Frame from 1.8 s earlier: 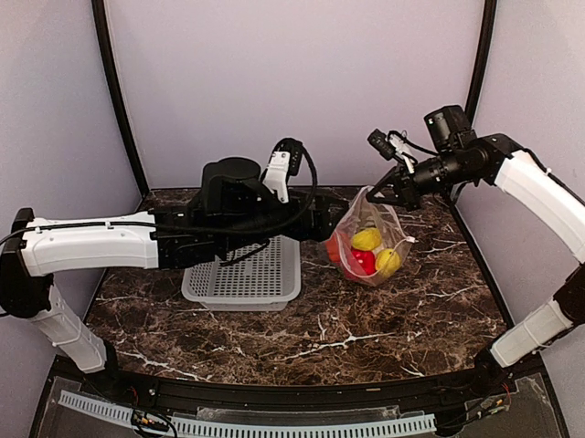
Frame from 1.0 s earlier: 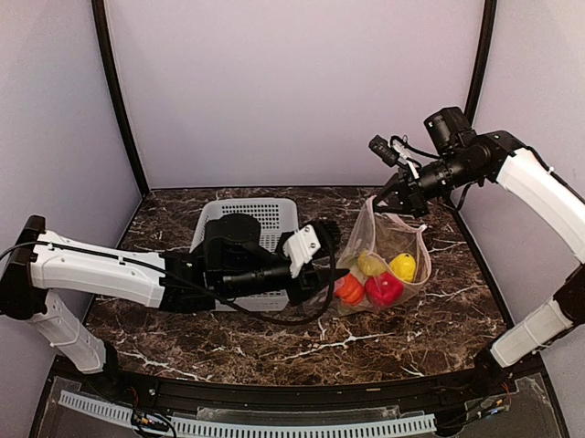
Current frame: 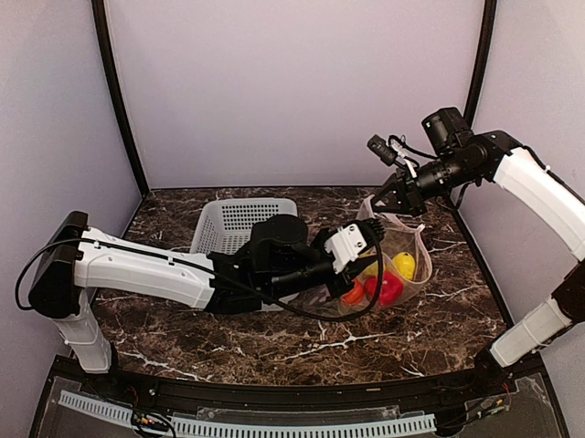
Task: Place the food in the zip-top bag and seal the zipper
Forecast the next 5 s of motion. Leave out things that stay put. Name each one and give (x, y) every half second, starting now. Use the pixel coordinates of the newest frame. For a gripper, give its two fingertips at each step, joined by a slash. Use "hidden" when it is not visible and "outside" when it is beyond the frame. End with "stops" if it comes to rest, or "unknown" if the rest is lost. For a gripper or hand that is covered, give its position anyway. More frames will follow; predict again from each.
clear zip-top bag: (375, 265) (375, 264) (375, 262) (371, 254) (367, 248) (365, 248) (362, 245) (368, 246) (374, 248) stops
red bell pepper: (384, 287) (384, 287) (382, 286) (375, 279) (368, 273) (366, 273) (363, 272) (368, 268) (373, 265) (372, 271) (372, 273)
small orange pumpkin: (350, 290) (350, 290) (349, 290) (339, 281) (331, 274) (329, 273) (327, 271) (335, 269) (344, 270) (344, 276) (344, 277)
long yellow vegetable: (403, 266) (402, 266) (402, 264) (397, 262) (392, 261) (391, 262) (388, 261) (396, 255) (404, 253) (399, 260) (400, 262)
yellow corn-like vegetable: (372, 266) (372, 265) (370, 265) (359, 257) (350, 250) (349, 249) (346, 247) (352, 244) (359, 244) (360, 250) (361, 251)
white cabbage: hidden hidden hidden hidden (349, 290) (348, 290) (347, 289) (361, 288) (377, 291) (379, 297) (379, 298)
robot's left gripper: (373, 244)/(379, 255) (371, 246)/(376, 256) (372, 250)/(372, 251) (357, 235)/(357, 236) (347, 231)/(347, 231) (343, 228)/(343, 229) (338, 227)/(339, 227) (318, 206)/(319, 206) (320, 224)/(321, 225) (324, 230)/(324, 230) (325, 230)/(326, 230)
robot's right gripper: (368, 208)/(368, 207) (368, 208)/(368, 207) (370, 205)/(371, 202) (418, 184)/(418, 181) (425, 228)/(424, 222) (413, 225)/(411, 219) (404, 222)/(404, 221) (421, 201)/(421, 201) (431, 206)/(431, 202) (424, 213)/(423, 210) (427, 209)/(427, 209)

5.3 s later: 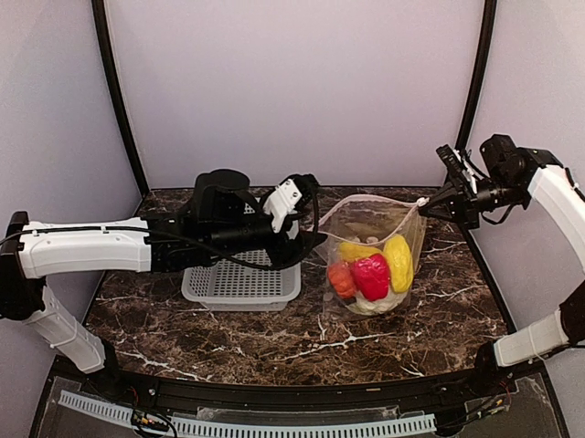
clear zip-top bag: (372, 254) (367, 246) (367, 246) (367, 247) (367, 249) (367, 249) (367, 250) (367, 250) (379, 245) (388, 243) (388, 243)
red bell pepper: (370, 276) (368, 268) (367, 266) (364, 269) (365, 271) (365, 271) (365, 272) (365, 272) (377, 264) (389, 261) (391, 260)
small orange pumpkin: (342, 279) (345, 273) (347, 267) (346, 269) (346, 271) (346, 271) (346, 272) (346, 272) (356, 268) (365, 269) (366, 269)
long yellow vegetable: (399, 263) (397, 253) (397, 251) (394, 255) (394, 257) (394, 258) (394, 258) (394, 258) (405, 249) (412, 243) (412, 243)
yellow corn-like vegetable: (359, 253) (357, 246) (359, 241) (358, 244) (358, 246) (359, 247) (359, 247) (359, 247) (369, 242) (374, 243) (375, 243)
white cabbage: (378, 299) (385, 290) (386, 286) (384, 288) (384, 290) (384, 290) (384, 291) (384, 291) (393, 285) (401, 281) (401, 280)
robot's left gripper: (310, 212)/(326, 238) (355, 131)/(379, 161) (394, 183)/(409, 208) (400, 190)/(408, 205) (399, 190)/(405, 201) (398, 194)/(402, 201) (401, 196)/(404, 202) (402, 198)/(404, 201) (376, 210)/(378, 213) (351, 225)/(352, 228) (332, 234)/(334, 237)
robot's right gripper: (421, 211)/(420, 211) (412, 195)/(412, 194) (410, 195)/(410, 194) (405, 201)/(405, 201) (404, 204)/(404, 204) (404, 205)/(404, 204) (403, 206)/(403, 206) (405, 205)/(405, 204) (424, 193)/(424, 193) (427, 189)/(427, 188) (426, 187)/(426, 187)

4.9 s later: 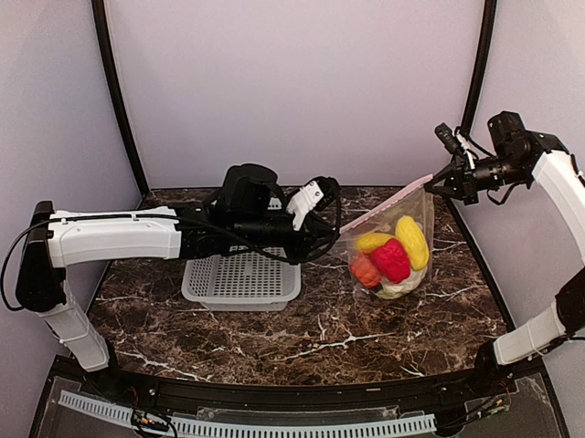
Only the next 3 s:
robot's left gripper: (335, 233)/(337, 236) (326, 239)/(327, 242) (322, 241)/(323, 244) (313, 222)/(332, 252) (351, 200)/(366, 222) (373, 228)/(378, 236) (377, 203)/(377, 203)
robot's right gripper: (427, 187)/(427, 187) (425, 186)/(425, 186) (425, 186)/(426, 186) (425, 185)/(426, 185) (420, 190)/(420, 190) (416, 194)/(416, 193) (407, 165)/(407, 165)

